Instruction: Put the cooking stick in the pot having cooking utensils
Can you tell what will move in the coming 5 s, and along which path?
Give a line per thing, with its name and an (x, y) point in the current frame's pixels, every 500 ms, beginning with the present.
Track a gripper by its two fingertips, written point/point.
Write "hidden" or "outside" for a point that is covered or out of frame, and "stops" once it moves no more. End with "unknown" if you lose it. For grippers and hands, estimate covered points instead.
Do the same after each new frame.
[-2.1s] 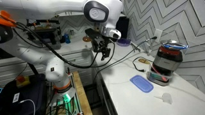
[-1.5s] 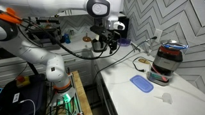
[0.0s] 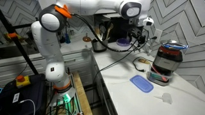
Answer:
gripper: (138, 47)/(131, 42) (144, 47)/(137, 42) (140, 49)/(137, 43) (143, 54)/(143, 48) (143, 54)/(144, 48) (143, 56)/(145, 50) (143, 61)/(146, 56) (147, 62)/(148, 57) (147, 61)/(149, 56) (149, 62)/(151, 57) (149, 64)/(151, 60)

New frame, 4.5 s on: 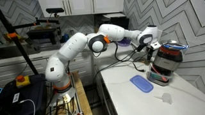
wooden cooking spatula: (149, 63) (149, 63) (149, 63) (149, 64) (147, 63) (144, 57) (137, 54) (123, 47) (114, 45) (109, 42) (108, 40)
gripper: (149, 62)/(151, 57) (149, 64)/(151, 60) (149, 66)/(150, 62) (148, 65)/(149, 63) (147, 64)/(147, 63) (143, 58)/(143, 56) (135, 55)/(135, 53) (121, 48)/(121, 45) (109, 45)/(111, 42) (106, 41)/(108, 39) (103, 38)/(106, 37)

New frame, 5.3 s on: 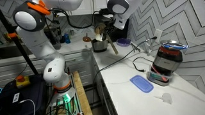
wooden cooking spatula: (109, 38) (110, 34) (110, 31) (103, 26) (93, 22) (92, 24) (95, 25) (97, 26) (99, 27) (101, 31) (102, 34)
gripper: (105, 35)/(108, 35) (107, 30)/(110, 29) (107, 30)/(110, 29) (102, 21)/(104, 19) (89, 21)/(92, 19) (88, 23)/(91, 21) (93, 22)/(96, 21) (95, 23)/(97, 22) (97, 23)/(99, 23) (99, 28)/(102, 28) (101, 34)/(104, 34)

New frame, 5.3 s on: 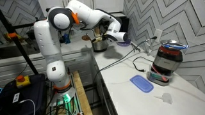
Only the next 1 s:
gripper: (102, 37)/(104, 37) (103, 36)/(105, 36) (102, 33)/(108, 32)

